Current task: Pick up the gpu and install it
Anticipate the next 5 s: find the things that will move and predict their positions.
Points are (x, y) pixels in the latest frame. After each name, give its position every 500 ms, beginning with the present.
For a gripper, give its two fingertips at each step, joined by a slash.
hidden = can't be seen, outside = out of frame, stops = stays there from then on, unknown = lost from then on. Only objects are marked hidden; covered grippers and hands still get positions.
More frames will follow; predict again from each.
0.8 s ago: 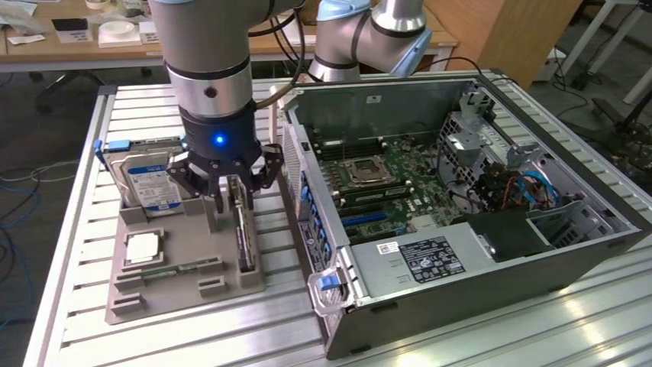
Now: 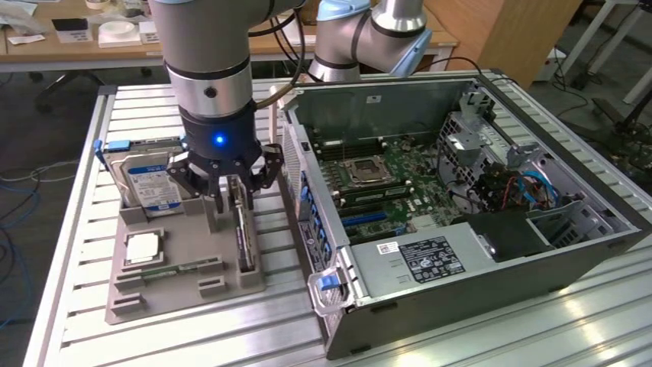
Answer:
gripper: (250, 205)/(222, 208) (250, 205)/(222, 208) (250, 208)/(223, 211) (250, 212)/(224, 215) (251, 215)/(224, 218) (251, 218)/(225, 221) (251, 219)/(225, 222) stops

